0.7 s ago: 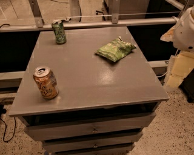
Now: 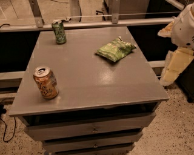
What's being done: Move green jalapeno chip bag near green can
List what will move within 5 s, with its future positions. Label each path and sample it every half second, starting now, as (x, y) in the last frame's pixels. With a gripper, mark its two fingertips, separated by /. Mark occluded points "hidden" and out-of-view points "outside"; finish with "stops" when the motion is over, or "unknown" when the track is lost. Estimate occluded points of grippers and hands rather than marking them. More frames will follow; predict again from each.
green jalapeno chip bag: (116, 50) (116, 50) (116, 50) (116, 50) (116, 50) (114, 47) (114, 43) (114, 41) (109, 37) (100, 32) (90, 29)
robot gripper: (164, 83)/(159, 34) (146, 68)/(147, 27) (132, 60)/(136, 29) (122, 57)/(128, 35) (119, 57)/(125, 41) (120, 54)/(123, 45) (122, 47)/(123, 42) (123, 42)/(124, 37) (118, 38)/(119, 34) (109, 34)/(110, 30) (98, 30)/(99, 26)

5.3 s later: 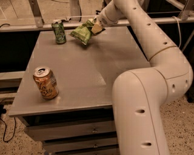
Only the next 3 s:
green jalapeno chip bag: (86, 31) (83, 34) (82, 35) (81, 37) stops
robot gripper: (92, 32)/(93, 28) (90, 34)/(90, 30) (89, 35)/(89, 31) (87, 37)/(88, 30) (90, 36)/(95, 23) (99, 33)/(107, 17) (114, 26)/(126, 13)

